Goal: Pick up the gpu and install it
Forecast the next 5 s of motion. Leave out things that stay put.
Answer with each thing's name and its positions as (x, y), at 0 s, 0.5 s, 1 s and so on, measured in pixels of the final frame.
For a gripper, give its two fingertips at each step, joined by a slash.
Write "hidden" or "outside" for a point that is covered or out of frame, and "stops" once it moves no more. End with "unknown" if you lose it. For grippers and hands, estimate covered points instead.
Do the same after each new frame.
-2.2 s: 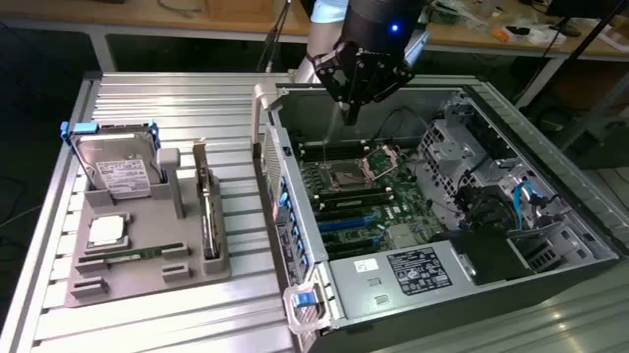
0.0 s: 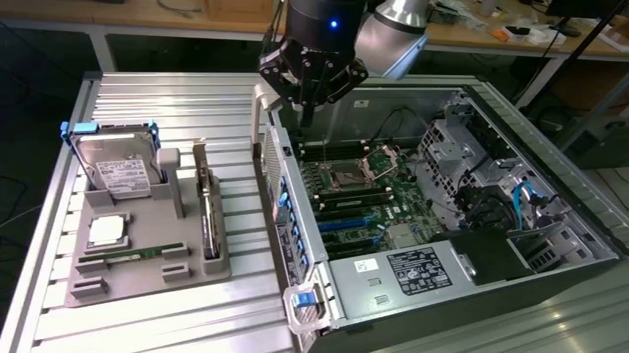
gripper: (303, 120)/(303, 120) (287, 121)/(287, 121) (274, 121)/(274, 121) (260, 122)/(259, 122) (249, 123)/(248, 123) (238, 124)/(237, 124) (226, 124)/(225, 124) (215, 125)/(214, 125) (204, 126)/(204, 126) (194, 126)/(193, 126) (190, 126)/(190, 126)

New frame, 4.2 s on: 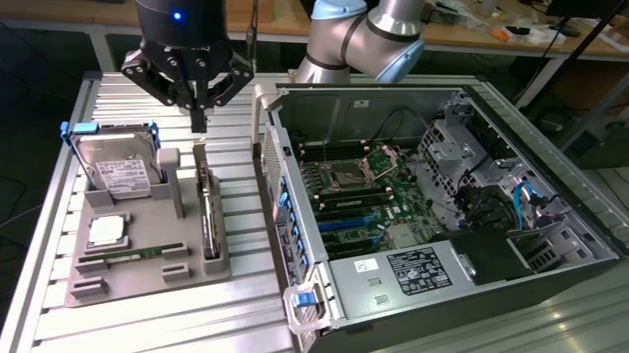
gripper: (200, 126)/(200, 126) (191, 126)/(190, 126) (190, 126)/(190, 126) (191, 126)/(190, 126) (200, 126)/(180, 127) (210, 125)/(169, 125) (216, 125)/(163, 126) (217, 132)/(164, 132) (217, 142)/(165, 143) (218, 149)/(167, 150) (218, 156)/(168, 157)

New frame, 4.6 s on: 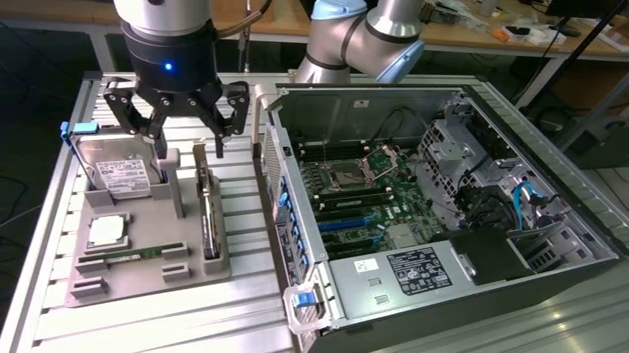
gripper: (218, 151)/(167, 152) (218, 157)/(168, 158) (219, 163)/(169, 165) (220, 170)/(170, 171) (220, 178)/(172, 180) (224, 183)/(176, 185) (227, 187)/(180, 189) (228, 190)/(181, 193) (228, 192)/(182, 197) (228, 196)/(184, 202) (229, 200)/(185, 206)

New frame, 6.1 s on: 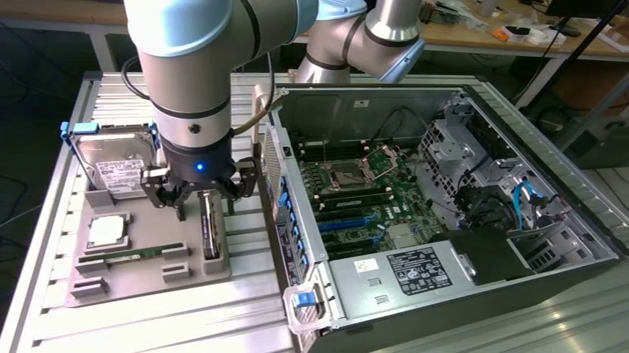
gripper: (230, 207)/(187, 212) (230, 207)/(187, 212) (230, 207)/(187, 212) (230, 207)/(188, 213) (231, 208)/(188, 214) (227, 209)/(192, 214) (219, 211)/(201, 214) (216, 212)/(204, 214) (216, 212)/(204, 214) (215, 208)/(204, 210) (214, 198)/(202, 200)

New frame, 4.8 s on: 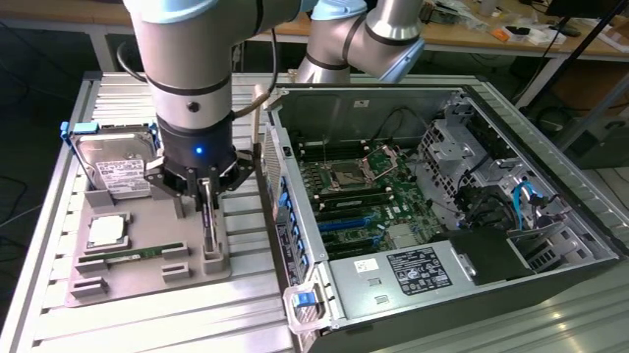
graphics card with metal bracket: (206, 201) (205, 193) (203, 182) (201, 169) (200, 157) (200, 146) (199, 136) (197, 128) (197, 126) (200, 124) (211, 123)
gripper: (215, 202)/(203, 203) (214, 192)/(201, 194) (212, 179)/(199, 181) (210, 163)/(196, 165) (209, 151)/(194, 153) (208, 142)/(193, 143) (207, 131)/(191, 132) (205, 120)/(189, 120) (205, 118)/(189, 119) (207, 118)/(191, 119) (218, 118)/(202, 119)

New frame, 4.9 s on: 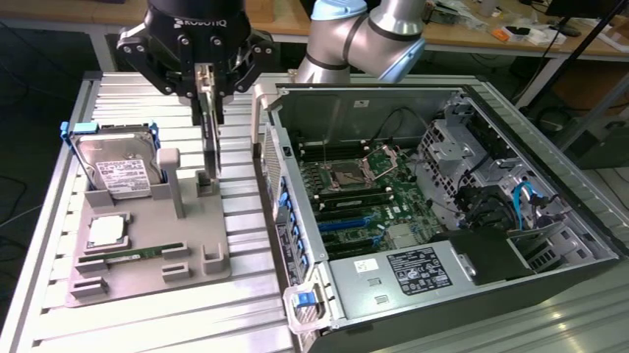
graphics card with metal bracket: (208, 124) (222, 123) (237, 122) (256, 122) (274, 121) (293, 120) (305, 119) (307, 117) (314, 116) (323, 116) (329, 117)
gripper: (216, 118)/(200, 119) (230, 118)/(214, 119) (241, 118)/(225, 119) (260, 117)/(245, 118) (281, 116)/(266, 117) (297, 115)/(283, 115) (316, 114)/(303, 114) (315, 112)/(303, 111) (324, 111)/(312, 109) (328, 113)/(316, 111) (340, 114)/(329, 113)

